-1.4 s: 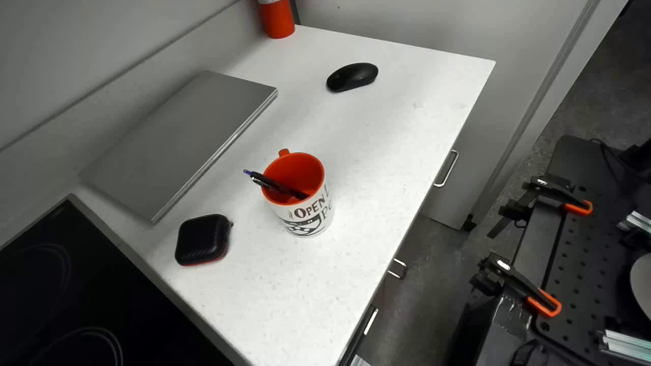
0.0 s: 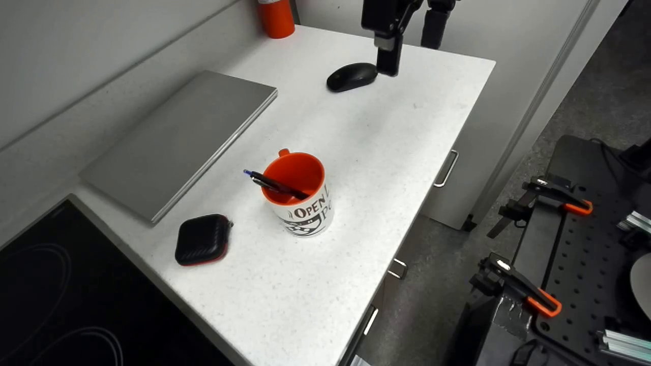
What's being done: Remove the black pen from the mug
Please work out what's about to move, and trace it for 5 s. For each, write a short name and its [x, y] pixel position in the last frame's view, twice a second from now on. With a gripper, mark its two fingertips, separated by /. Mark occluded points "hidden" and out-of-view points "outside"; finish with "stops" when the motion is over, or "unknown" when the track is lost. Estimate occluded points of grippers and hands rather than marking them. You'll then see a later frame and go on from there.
robot gripper: [387, 72]/[430, 46] [356, 95]/[397, 68] [326, 119]/[363, 90] [305, 134]/[340, 105] [303, 135]/[338, 106] [290, 146]/[323, 116] [273, 160]/[303, 130] [257, 175]/[284, 143] [255, 190]/[279, 152] [258, 204]/[278, 160] [250, 192]/[266, 167]

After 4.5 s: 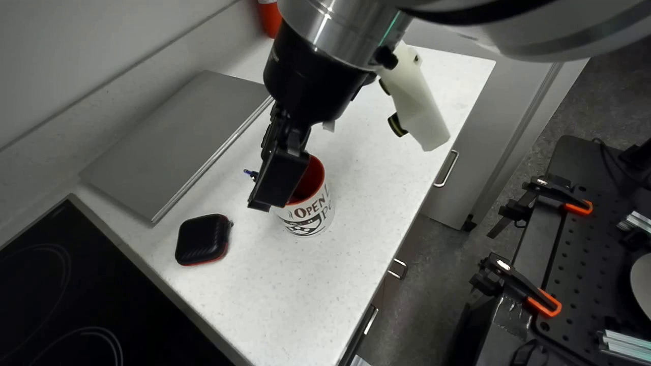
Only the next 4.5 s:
black pen: [280, 187] [281, 188] [275, 193] [277, 183] [279, 176] [279, 173] [274, 143] [315, 142] [356, 142] [377, 141]
white and red mug: [298, 194] [298, 194] [294, 204] stops
robot gripper: [258, 205]/[278, 161] [250, 191]/[265, 167] [245, 184]/[251, 176] [247, 173]/[252, 165] [246, 163]/[252, 156] [245, 156]/[252, 149] [234, 116]/[241, 109] [277, 125]/[283, 119] [321, 134]/[325, 128] [344, 139]/[348, 133]

